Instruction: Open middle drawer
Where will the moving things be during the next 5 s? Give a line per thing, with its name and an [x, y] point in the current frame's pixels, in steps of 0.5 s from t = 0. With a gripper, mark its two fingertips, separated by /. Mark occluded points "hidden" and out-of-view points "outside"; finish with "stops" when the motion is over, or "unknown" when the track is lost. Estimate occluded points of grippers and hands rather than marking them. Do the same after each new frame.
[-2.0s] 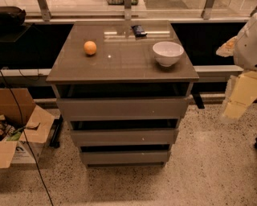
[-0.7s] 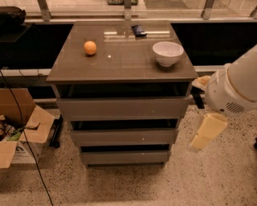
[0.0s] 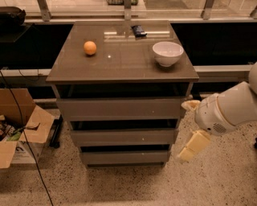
robot gripper: [179, 159]/[182, 105] [178, 164]/[179, 115] [173, 167]/[177, 122] [167, 169]/[176, 127] [161, 169]/[173, 131] [155, 168]/[169, 134] [153, 169]/[168, 135] [149, 165]/[166, 132] [145, 160]/[163, 128] [140, 155]/[158, 126] [138, 151]/[156, 124]

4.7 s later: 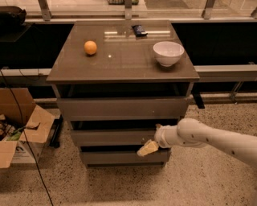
gray drawer: [124, 136] [124, 136] [124, 136] [124, 136] [124, 139] [124, 139] [124, 139] [124, 139] [124, 139] [124, 139] [124, 141]
robot gripper: [139, 154]/[157, 126] [138, 149]/[155, 124] [140, 144]/[153, 124] [143, 140]/[151, 126] [145, 138]/[149, 131] [145, 138]/[148, 130] [143, 139]/[148, 130] [142, 142]/[150, 129] [143, 147]/[153, 129] [144, 151]/[154, 130] [147, 150]/[153, 135]

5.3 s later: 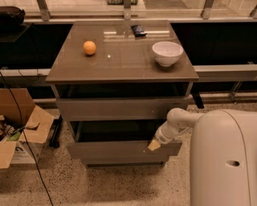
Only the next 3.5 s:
gray drawer: [124, 143] [124, 144] [124, 144] [124, 144] [124, 144] [124, 147] [124, 155] [124, 156]
robot gripper: [149, 149]/[153, 139] [148, 151]/[153, 138] [145, 157]/[155, 134] [147, 160]/[153, 136] [152, 164]/[153, 139] [157, 166]/[153, 145] [158, 169]/[155, 159] [159, 172]/[156, 160]

